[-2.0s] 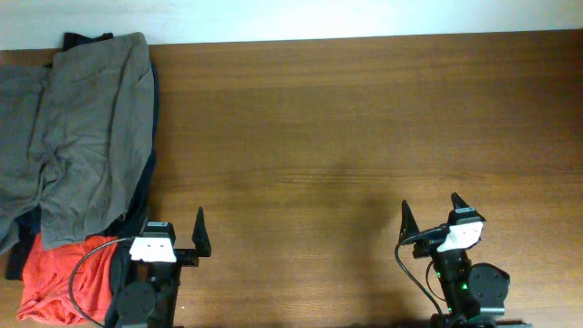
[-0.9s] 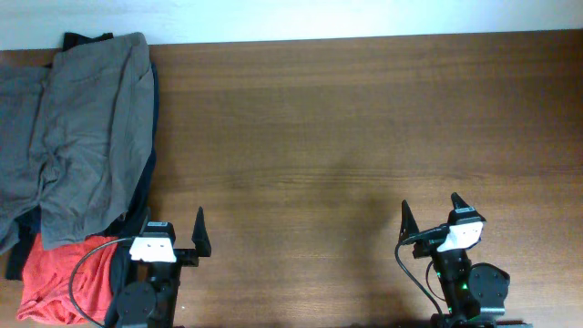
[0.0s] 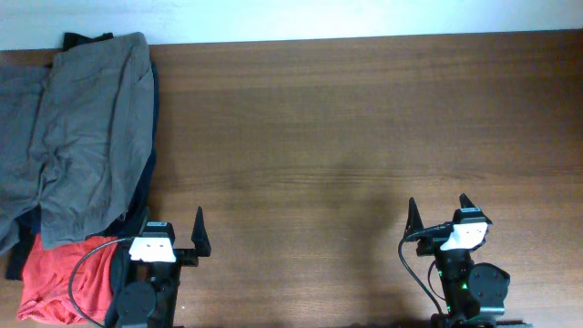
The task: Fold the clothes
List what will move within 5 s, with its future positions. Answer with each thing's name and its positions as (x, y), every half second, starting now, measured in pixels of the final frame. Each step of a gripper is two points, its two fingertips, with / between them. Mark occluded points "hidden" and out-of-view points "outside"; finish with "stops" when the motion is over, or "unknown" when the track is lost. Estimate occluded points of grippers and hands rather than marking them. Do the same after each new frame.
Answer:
grey shorts: (73, 143) (73, 143) (73, 143) (73, 143) (73, 143) (73, 143) (74, 140) (102, 133) (181, 129) (261, 134) (293, 141)
robot's left gripper: (147, 211)/(197, 210) (141, 205)/(193, 204) (133, 191)/(187, 190) (133, 113)/(185, 112) (127, 97)/(169, 90) (112, 138)/(142, 127) (126, 136)/(126, 136) (172, 54)/(172, 54) (298, 56)/(298, 56) (386, 89)/(386, 89) (404, 94)/(434, 115)
robot's right gripper: (412, 199)/(460, 196) (416, 195)/(465, 192) (425, 183)/(478, 178) (411, 124)/(458, 121) (392, 124)/(432, 124) (392, 131)/(430, 131) (393, 133)/(429, 133) (394, 133)/(428, 134) (404, 131)/(438, 135) (470, 123)/(498, 141) (482, 122)/(508, 142)

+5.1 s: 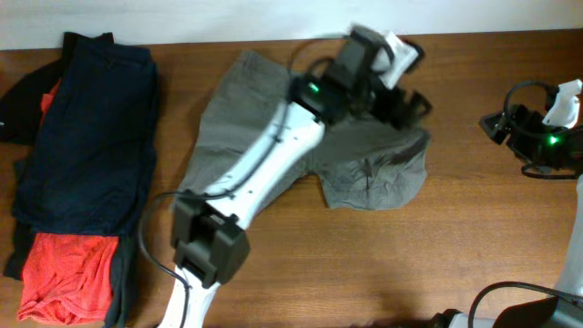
grey shorts: (300, 142) (300, 142) (300, 142) (300, 142) (300, 142) (300, 142) (300, 142) (305, 137) (317, 124) stops
robot's left gripper: (392, 80)/(428, 103) (226, 36)/(269, 38) (226, 61)/(267, 64) (227, 72)/(266, 74) (227, 73)/(266, 74) (226, 78)/(265, 80) (226, 82)/(265, 83) (226, 82)/(265, 84) (225, 82)/(264, 84) (223, 82)/(263, 83) (176, 83)/(213, 74)
robot's right gripper: (480, 121)/(506, 141) (411, 109)/(442, 108) (370, 124)/(401, 125) (367, 158)/(397, 161) (372, 102)/(399, 106) (380, 96)/(404, 101) (377, 103)/(397, 108) (388, 74)/(388, 74) (398, 35)/(433, 47) (402, 85)/(443, 97) (345, 148)/(378, 144)

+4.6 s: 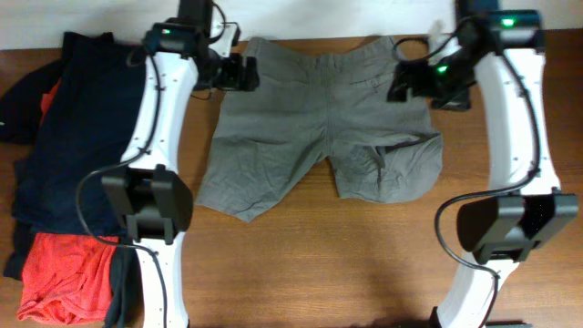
grey shorts: (317, 124) (317, 124) (317, 124) (317, 124) (317, 125) (316, 136) (316, 143) (315, 151) (316, 157) (318, 162) (319, 168)
robot's left gripper: (218, 82)/(257, 82) (178, 83)/(215, 74) stops
robot's right gripper: (387, 100)/(427, 107) (335, 165)/(366, 160) (331, 186)/(361, 177) (332, 183)/(358, 174) (347, 190)/(348, 190) (340, 233)/(341, 233) (300, 230)/(326, 222) (377, 134)/(414, 140) (404, 180)/(439, 195) (395, 235)/(396, 236) (412, 244)/(423, 249)

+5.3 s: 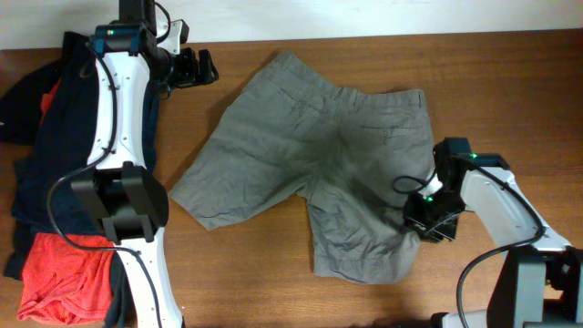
grey shorts: (319, 168) (319, 168) (319, 168) (319, 168) (319, 168) (340, 165) (379, 160) (389, 159) stops
robot's left gripper: (180, 84)/(217, 76) (180, 84)/(217, 76) (180, 84)/(217, 76) (180, 82)/(218, 74) (187, 81)/(225, 75) (188, 81)/(226, 75) (212, 80)/(251, 78) (240, 120)/(267, 122) (245, 141)/(260, 143) (254, 143)/(254, 143) (255, 133)/(255, 133)
robot's right gripper: (400, 232)/(411, 238) (378, 233)/(390, 238) (418, 222)/(431, 229) (412, 142)/(440, 150) (414, 113)/(434, 116) (431, 111)/(431, 111) (498, 111)/(518, 127) (467, 119)/(490, 135) (458, 117)/(481, 132) stops

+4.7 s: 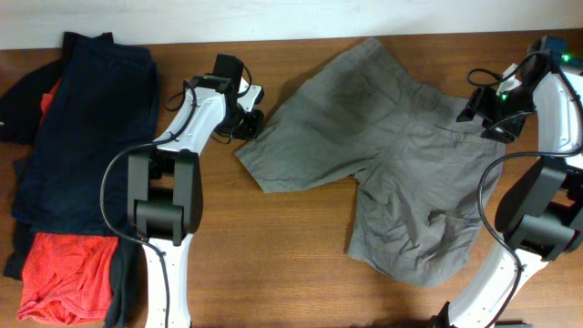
grey shorts: (389, 159) (389, 159) (389, 159) (389, 159) (389, 159) (369, 150) (336, 138) (332, 139) stops
robot's left gripper: (254, 134)/(254, 134) (253, 139)/(262, 140) (244, 141)/(257, 139) (248, 153)/(263, 155) (255, 154)/(264, 157) (245, 126)/(245, 126) (198, 47)/(221, 48) (207, 105)/(246, 102) (248, 156)/(274, 160) (228, 174)/(264, 180) (230, 198)/(265, 209)
robot's right gripper: (457, 120)/(480, 135) (456, 121)/(480, 136) (452, 121)/(476, 135) (443, 120)/(467, 133) (442, 120)/(467, 133) (442, 120)/(467, 133) (442, 121)/(467, 134) (446, 125)/(471, 137) (449, 127)/(477, 138) stops

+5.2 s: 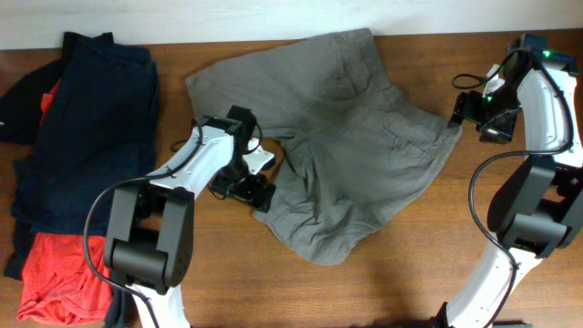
grey shorts: (332, 139) (332, 139) (312, 135) (302, 132) (302, 132) (302, 132) (302, 132) (298, 131) (292, 129) (287, 128) (285, 130)
robot's left gripper: (235, 197)/(267, 210) (266, 212)/(266, 212) (194, 171)/(205, 172) (178, 142)/(219, 138) (210, 178)/(254, 187) (235, 221)/(273, 240) (244, 229)/(269, 235) (259, 222)/(262, 223) (191, 188)/(214, 188) (205, 196)/(218, 196) (211, 225)/(218, 225)
robot's right gripper: (448, 126)/(478, 139) (448, 125)/(478, 138) (448, 126)/(478, 139) (450, 127)/(477, 139) (464, 124)/(498, 139) (463, 123)/(498, 137) (463, 123)/(498, 137) (463, 123)/(498, 137) (446, 140)/(480, 154) (391, 174)/(422, 181) (372, 178)/(402, 177)

